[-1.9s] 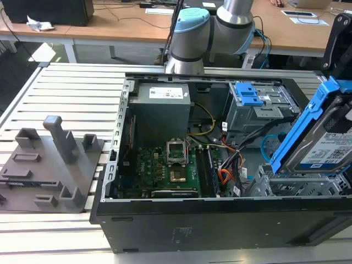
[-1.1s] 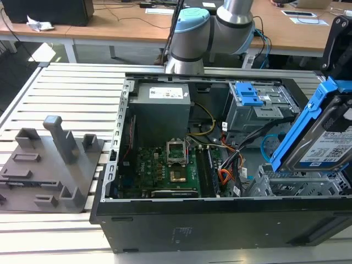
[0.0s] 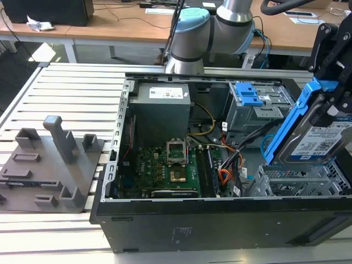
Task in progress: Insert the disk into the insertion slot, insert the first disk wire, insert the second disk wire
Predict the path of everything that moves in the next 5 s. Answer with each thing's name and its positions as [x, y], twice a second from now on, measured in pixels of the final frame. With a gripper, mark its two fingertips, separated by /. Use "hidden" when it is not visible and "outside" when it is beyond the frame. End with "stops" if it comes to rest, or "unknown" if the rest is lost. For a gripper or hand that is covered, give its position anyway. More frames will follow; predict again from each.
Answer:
hard disk in blue caddy: [321, 127] [320, 130] [319, 136] [317, 140] [315, 144] [312, 149] [309, 153] [306, 157] [303, 162] [299, 168] [295, 174]
gripper: [308, 107]/[317, 121] [308, 112]/[317, 126] [307, 118]/[316, 132] [306, 122]/[315, 136] [303, 128]/[311, 141] [298, 134]/[306, 148] [296, 137]/[304, 150] stops

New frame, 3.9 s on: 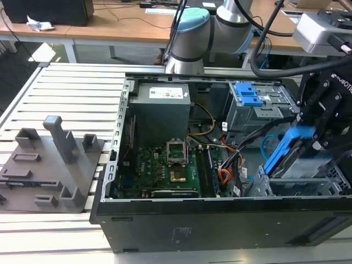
hard disk in blue caddy: [304, 161] [300, 167] [296, 173] [291, 179] [287, 185] stops
gripper: [296, 137]/[304, 151] [295, 135]/[305, 153] [295, 135]/[305, 153] [297, 140]/[302, 149] [299, 144]/[300, 144] [299, 150]/[299, 150] [300, 156]/[300, 157] [303, 159]/[303, 160] stops

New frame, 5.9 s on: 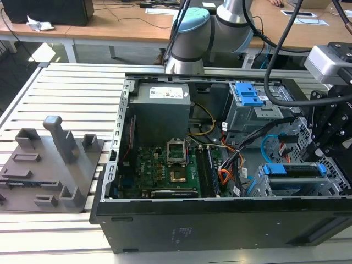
gripper: [307, 156]/[308, 157] [309, 154]/[309, 154] [305, 146]/[305, 146] [303, 143]/[303, 144] [302, 140]/[302, 141] [298, 135]/[298, 135] [297, 133]/[297, 133] [297, 133]/[297, 133] [295, 129]/[300, 137] [294, 127]/[300, 138] [290, 124]/[296, 135]

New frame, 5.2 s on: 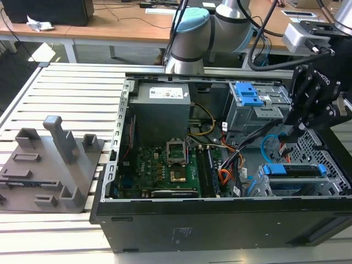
gripper: [288, 123]/[293, 133] [287, 127]/[292, 137] [289, 130]/[294, 140] [290, 133]/[292, 138] [291, 135]/[291, 135] [289, 133]/[292, 138] [287, 133]/[291, 141] [287, 133]/[291, 141] [288, 136]/[290, 139] [291, 136]/[292, 139] [293, 137]/[294, 139]

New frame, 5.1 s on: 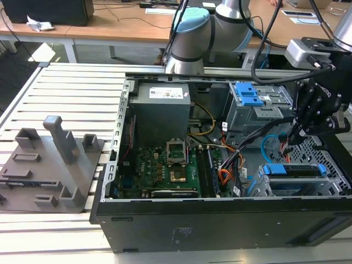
multicolored power cable with black connector: [288, 147] [288, 148] [289, 148] [290, 149] [292, 152] [295, 155] [297, 158] stops
gripper: [293, 137]/[294, 140] [293, 138]/[294, 140] [294, 139]/[295, 142] [295, 142]/[297, 144] [298, 147]/[300, 149] [301, 152]/[302, 155] [303, 157]/[305, 160] [304, 158]/[306, 161] [304, 159]/[306, 162] stops

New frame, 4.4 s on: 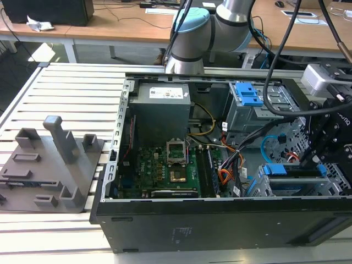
gripper: [305, 160]/[306, 163] [305, 161]/[307, 164] [305, 161]/[307, 164] [305, 161]/[307, 165] [304, 160]/[308, 166] [311, 151]/[315, 157] [314, 151]/[315, 151] [314, 150]/[315, 150] [303, 150]/[303, 150] [300, 150]/[300, 150] [298, 147]/[302, 154]

